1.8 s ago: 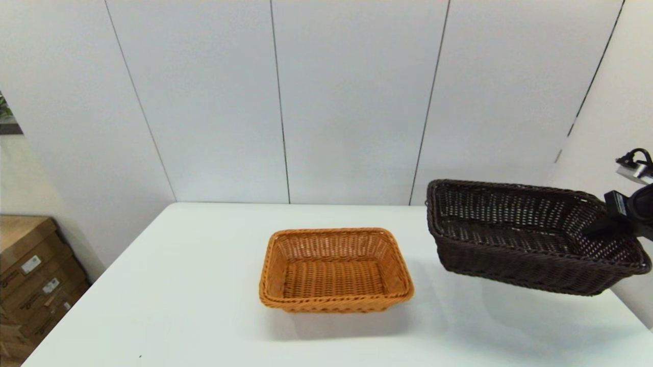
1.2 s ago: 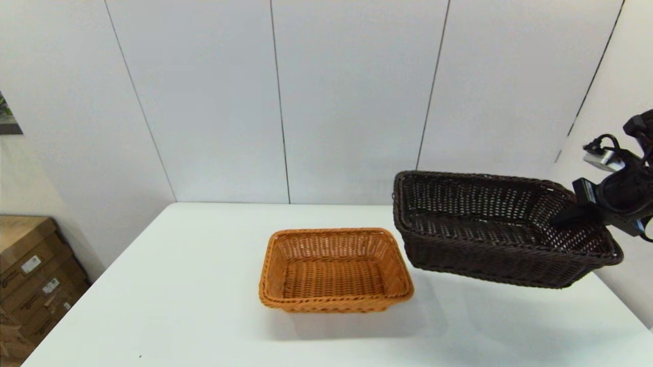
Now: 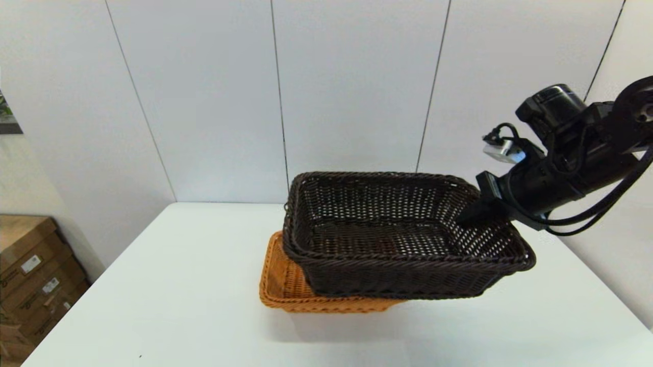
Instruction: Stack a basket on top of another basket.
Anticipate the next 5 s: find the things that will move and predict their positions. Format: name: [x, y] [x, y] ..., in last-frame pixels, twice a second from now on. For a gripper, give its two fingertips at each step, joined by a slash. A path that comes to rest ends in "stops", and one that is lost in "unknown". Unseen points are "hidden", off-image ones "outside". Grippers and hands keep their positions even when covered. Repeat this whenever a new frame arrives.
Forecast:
dark brown wicker basket: [401, 236] [379, 238] [357, 240] [338, 242] [322, 245] [319, 245] [320, 243] [326, 245] [329, 244] stops
robot's right gripper: [457, 221]/[463, 223] [428, 226]/[434, 228] [413, 223]/[419, 225] [391, 227]/[397, 230] [381, 225]/[387, 227] [376, 227]/[382, 229] [376, 225]/[382, 227] [381, 226]/[387, 228] [382, 228]/[388, 230] [387, 228]/[392, 230] [388, 231]/[393, 233]

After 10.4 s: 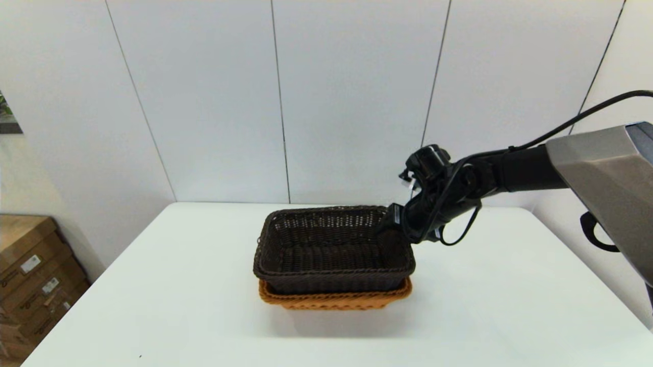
robot's right gripper: [376, 231]/[403, 240] [390, 210]/[423, 221] [424, 187]/[465, 198] [494, 219]/[548, 225] [609, 347]/outside outside outside outside outside outside outside

